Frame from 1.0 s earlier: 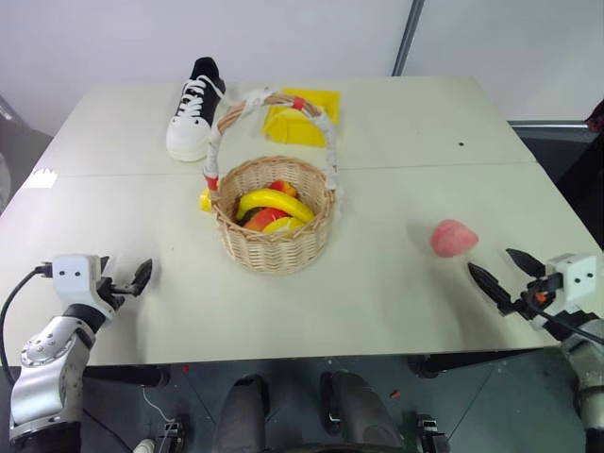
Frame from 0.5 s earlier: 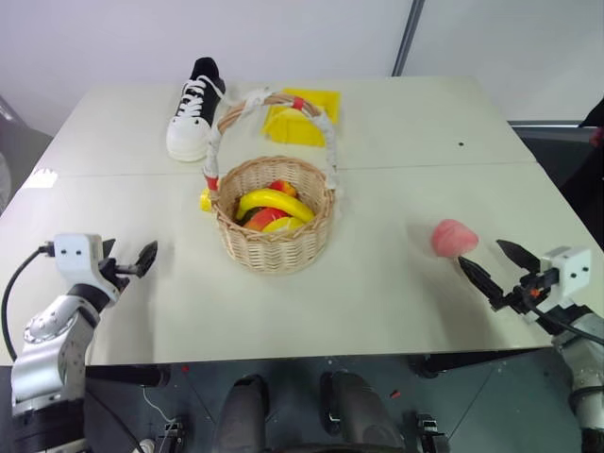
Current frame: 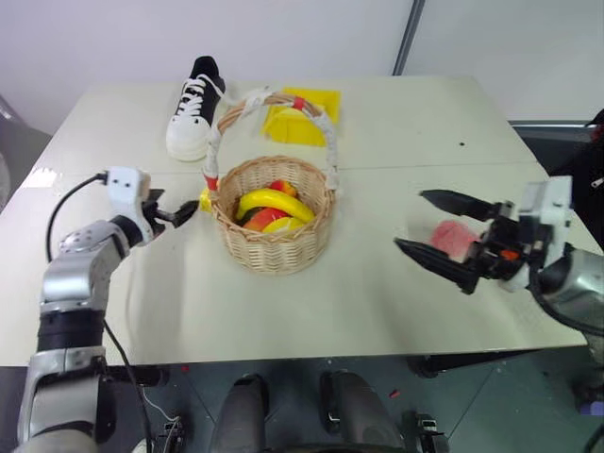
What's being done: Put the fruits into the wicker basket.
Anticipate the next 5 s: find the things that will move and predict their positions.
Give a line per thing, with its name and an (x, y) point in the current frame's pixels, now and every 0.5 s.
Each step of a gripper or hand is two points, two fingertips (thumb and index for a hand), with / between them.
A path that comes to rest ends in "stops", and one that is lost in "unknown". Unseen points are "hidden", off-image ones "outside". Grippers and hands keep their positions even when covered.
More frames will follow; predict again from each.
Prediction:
yellow lemon: (213, 199) (213, 199) (184, 188) (240, 194) (296, 201) (310, 204) (308, 206) (306, 207) (307, 207) (308, 207) (328, 203)
pink peach: (454, 239) (454, 239) (454, 239) (454, 239) (454, 239) (419, 226) (360, 205) (301, 184) (270, 187) (257, 193) (264, 193)
wicker basket: (273, 198) (273, 198) (273, 198) (273, 198) (273, 198) (273, 198) (273, 198) (273, 198) (274, 197) (277, 196) (299, 190)
left gripper: (164, 190)/(199, 201) (197, 190)/(223, 210) (168, 187)/(194, 196) (210, 186)/(234, 206) (251, 184)/(274, 215) (249, 195)/(272, 229) (224, 202)/(250, 235) (200, 210)/(227, 241) (209, 213)/(238, 243) (223, 213)/(253, 244) (236, 210)/(267, 243)
right gripper: (394, 240)/(419, 193) (356, 264)/(376, 209) (347, 273)/(365, 215) (367, 254)/(390, 206) (388, 236)/(415, 196) (381, 224)/(410, 194) (332, 209)/(358, 179) (284, 193)/(306, 163) (284, 182)/(303, 162) (308, 169)/(323, 159) (349, 152)/(360, 148)
human hand: outside outside outside outside (530, 109)/(532, 117) (538, 113)/(539, 122) (550, 121)/(552, 131) (563, 129)/(564, 140) stops

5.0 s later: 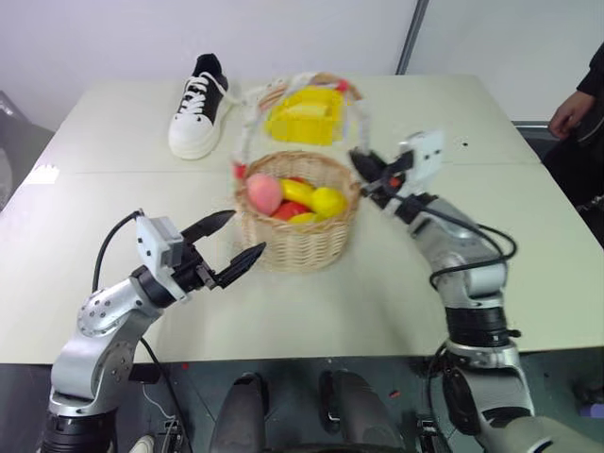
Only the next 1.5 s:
yellow lemon: (328, 203) (449, 168) (455, 177) (450, 177)
pink peach: (264, 193) (394, 142) (406, 149) (401, 150)
wicker basket: (299, 190) (434, 147) (442, 157) (437, 157)
left gripper: (236, 210)/(267, 243) (245, 207)/(274, 237) (220, 215)/(250, 241) (181, 228)/(214, 246)
right gripper: (349, 152)/(360, 148) (493, 127)/(505, 126) (455, 176)/(475, 165) (383, 232)/(412, 205)
human hand: (560, 129)/(562, 139) outside (540, 126)/(542, 135) (535, 129)/(538, 139)

